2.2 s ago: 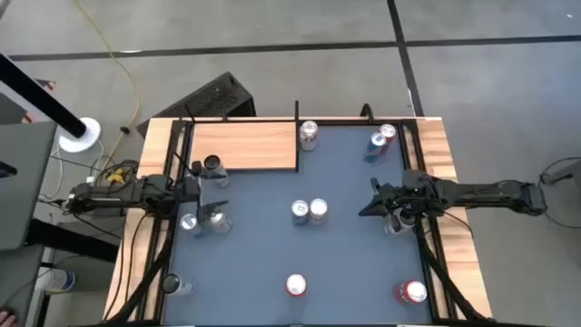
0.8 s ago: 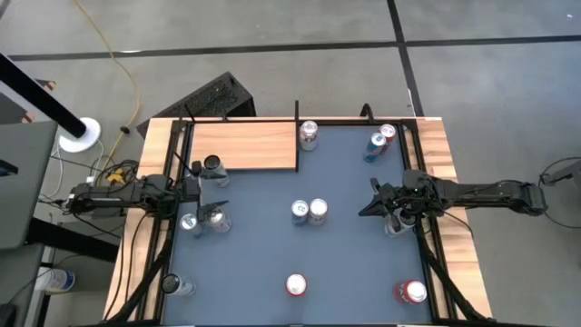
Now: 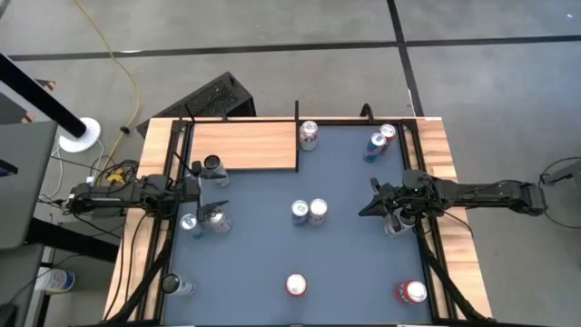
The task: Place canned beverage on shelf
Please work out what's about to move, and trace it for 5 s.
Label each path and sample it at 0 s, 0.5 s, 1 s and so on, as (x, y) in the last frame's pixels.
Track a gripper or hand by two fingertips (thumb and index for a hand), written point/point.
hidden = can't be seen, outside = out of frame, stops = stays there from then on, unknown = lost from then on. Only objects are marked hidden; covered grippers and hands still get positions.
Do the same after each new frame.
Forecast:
robot's left gripper: (226, 178)/(228, 202) (226, 178)/(228, 202) (226, 178)/(228, 202) (226, 178)/(228, 202) (227, 180)/(228, 201) (226, 176)/(227, 196) (221, 166)/(225, 185) (211, 155)/(217, 175) (205, 143)/(219, 162) (208, 147)/(220, 167) (205, 149)/(217, 166)
robot's right gripper: (359, 214)/(359, 214) (359, 214)/(359, 214) (359, 214)/(359, 214) (359, 214)/(359, 214) (358, 203)/(358, 203) (362, 176)/(362, 176) (346, 172)/(346, 170) (330, 176)/(330, 163) (326, 177)/(325, 159) (328, 179)/(327, 163) (329, 182)/(329, 166)

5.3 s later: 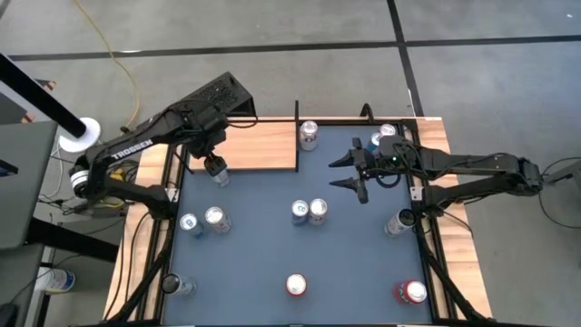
robot's left gripper: (208, 149)/(220, 166) (213, 156)/(224, 172) (211, 157)/(221, 173) (212, 159)/(219, 170) (208, 161)/(219, 168) (206, 162)/(219, 166) (206, 162)/(220, 166) (206, 162)/(220, 167) (206, 160)/(221, 167) (212, 145)/(223, 161) (217, 156)/(214, 176)
robot's right gripper: (329, 182)/(329, 167) (330, 183)/(329, 168) (330, 184)/(330, 168) (330, 184)/(330, 168) (330, 184)/(330, 168) (331, 189)/(329, 172) (332, 197)/(329, 180) stops

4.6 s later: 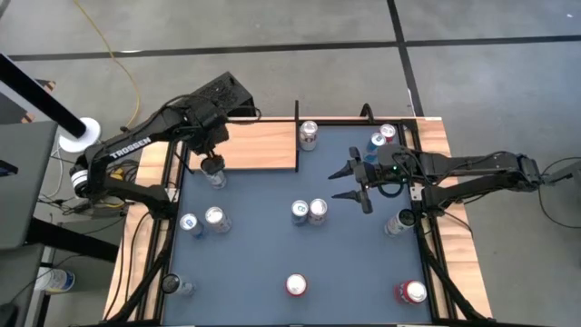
robot's left gripper: (213, 145)/(221, 163) (214, 158)/(211, 178) (214, 155)/(210, 175) (215, 159)/(210, 179) (214, 161)/(210, 174) (212, 158)/(215, 171) (207, 166)/(215, 177) stops

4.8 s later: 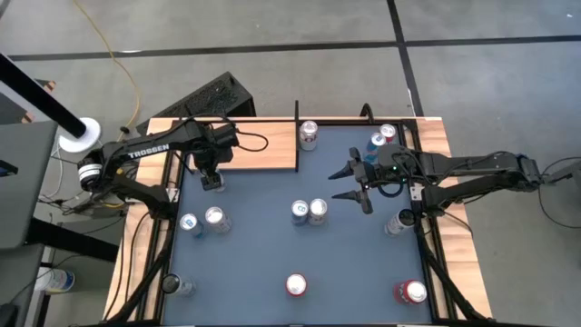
tall silver can with black lid: (212, 176) (212, 175) (213, 139) (212, 132) (210, 126) (208, 119) (210, 117) (213, 114) (210, 116) stops
robot's left gripper: (210, 162)/(214, 179) (209, 164)/(212, 176) (205, 128)/(210, 142) (204, 110)/(210, 121) (198, 106)/(205, 116) (202, 105)/(208, 115) (213, 102)/(215, 115) (211, 102)/(212, 115) (209, 102)/(209, 115) (206, 106)/(204, 118) (209, 104)/(209, 118)
robot's right gripper: (332, 196)/(329, 180) (332, 196)/(329, 180) (331, 194)/(328, 178) (330, 188)/(328, 172) (331, 189)/(329, 172) (332, 190)/(329, 173) (332, 190)/(329, 173) (332, 190)/(330, 174) (332, 191)/(330, 174) (332, 187)/(330, 170) (332, 184)/(330, 168)

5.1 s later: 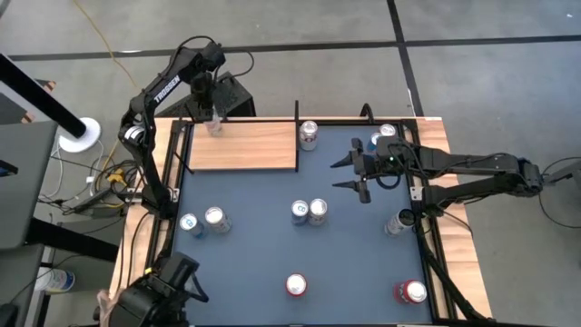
human hand: (137, 296)/(123, 289) (140, 293)/(136, 278) (141, 293)/(143, 274) (142, 294)/(145, 275) (143, 294)/(147, 275) (143, 294)/(147, 274) (143, 293)/(147, 273) (145, 291)/(153, 272) (145, 292)/(154, 274) (140, 302)/(123, 290) (138, 304)/(125, 292)
robot's left gripper: (209, 104)/(209, 118) (206, 101)/(205, 115) (199, 92)/(197, 108) (207, 95)/(205, 110) (208, 96)/(207, 112) (208, 96)/(207, 112) (207, 96)/(205, 111) (210, 98)/(208, 112) (209, 99)/(207, 113) (211, 106)/(209, 116) (209, 111)/(207, 121)

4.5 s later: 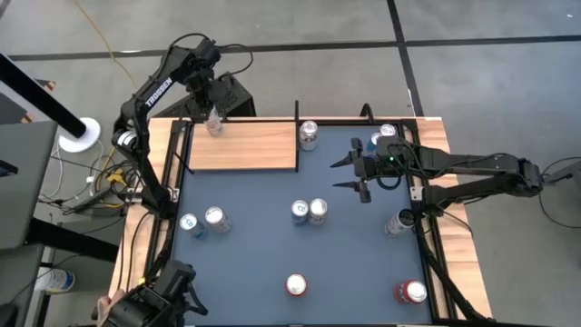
human hand: (140, 302)/(123, 290) (138, 304)/(125, 292) (137, 306)/(126, 293) (135, 307)/(121, 295) (133, 307)/(117, 295) (135, 304)/(130, 290) (137, 300)/(143, 285) (135, 305)/(138, 292) outside outside outside
robot's left gripper: (211, 106)/(209, 116) (209, 111)/(207, 121) (211, 112)/(208, 122) (210, 113)/(207, 122) (206, 111)/(203, 120) (204, 107)/(202, 117) (206, 104)/(204, 115) (207, 102)/(205, 112) (233, 105)/(233, 117) (232, 170)/(228, 181) (233, 181)/(233, 191)
robot's right gripper: (332, 184)/(330, 168) (332, 184)/(330, 167) (332, 184)/(330, 167) (332, 183)/(330, 166) (332, 183)/(330, 166) (332, 183)/(330, 166) (332, 183)/(330, 166) (332, 179)/(330, 162) (331, 159)/(333, 143) (327, 171)/(328, 156) (330, 192)/(328, 176)

